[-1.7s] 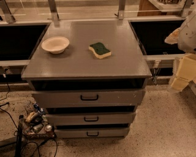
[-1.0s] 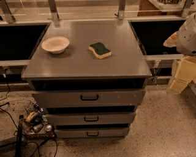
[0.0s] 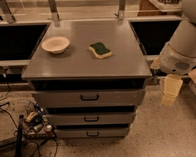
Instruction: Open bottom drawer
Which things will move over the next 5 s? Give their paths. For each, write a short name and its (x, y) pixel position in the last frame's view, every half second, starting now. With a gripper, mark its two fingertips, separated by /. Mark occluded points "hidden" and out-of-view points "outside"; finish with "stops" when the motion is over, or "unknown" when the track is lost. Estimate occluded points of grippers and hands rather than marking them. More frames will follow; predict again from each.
robot gripper with yellow fingers: (166, 105)/(151, 67) (166, 121)/(151, 76) (165, 137)/(150, 85) (162, 148)/(148, 93) (154, 151)/(143, 100) (146, 153)/(137, 107) (141, 153)/(132, 110) (137, 153)/(129, 112) (131, 153)/(127, 114) (126, 152)/(125, 115) (121, 150)/(123, 117)

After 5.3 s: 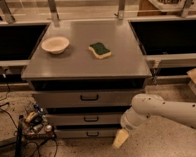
robot gripper with yellow fingers: (115, 147)/(119, 117) (115, 150)/(120, 120) (114, 156)/(120, 127) (113, 156)/(120, 127) (111, 153)/(118, 126) (109, 149)/(116, 125) (109, 149)/(116, 125) (108, 149)/(116, 126) (107, 150)/(115, 128) (104, 150)/(113, 129) (102, 147)/(111, 130)

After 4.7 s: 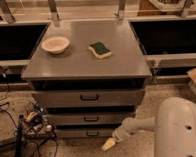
robot gripper with yellow fingers: (103, 149)/(112, 129) (102, 147)/(110, 131) (100, 146)/(108, 133) (100, 150)/(108, 136) (99, 149)/(107, 137) (99, 145)/(107, 134) (98, 143)/(106, 132) (96, 141)/(105, 131) (94, 140)/(103, 130) stops

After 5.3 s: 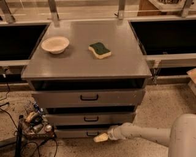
grey bottom drawer with black handle: (92, 132) (92, 132) (92, 132) (92, 132) (92, 132) (92, 133) (92, 136) (92, 137) (92, 139) (92, 142) (92, 143)
robot gripper with yellow fingers: (95, 140)/(104, 130) (93, 139)/(101, 129) (91, 138)/(99, 129) (90, 137)/(98, 128) (90, 137)/(98, 128) (91, 139)/(100, 130) (96, 144)/(104, 135) (96, 146)/(105, 137) (98, 150)/(106, 141) (101, 156)/(110, 146) (102, 156)/(111, 148)

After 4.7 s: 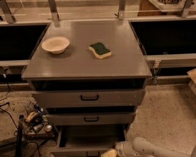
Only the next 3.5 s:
grey bottom drawer with black handle: (92, 142) (92, 143) (92, 145) (92, 146) (92, 146) stops
robot gripper with yellow fingers: (101, 156)/(110, 146) (103, 156)/(111, 149) (105, 156)/(113, 153) (106, 156)/(114, 155) (107, 156)/(115, 156) (107, 156)/(116, 156) (108, 156)/(116, 156) outside

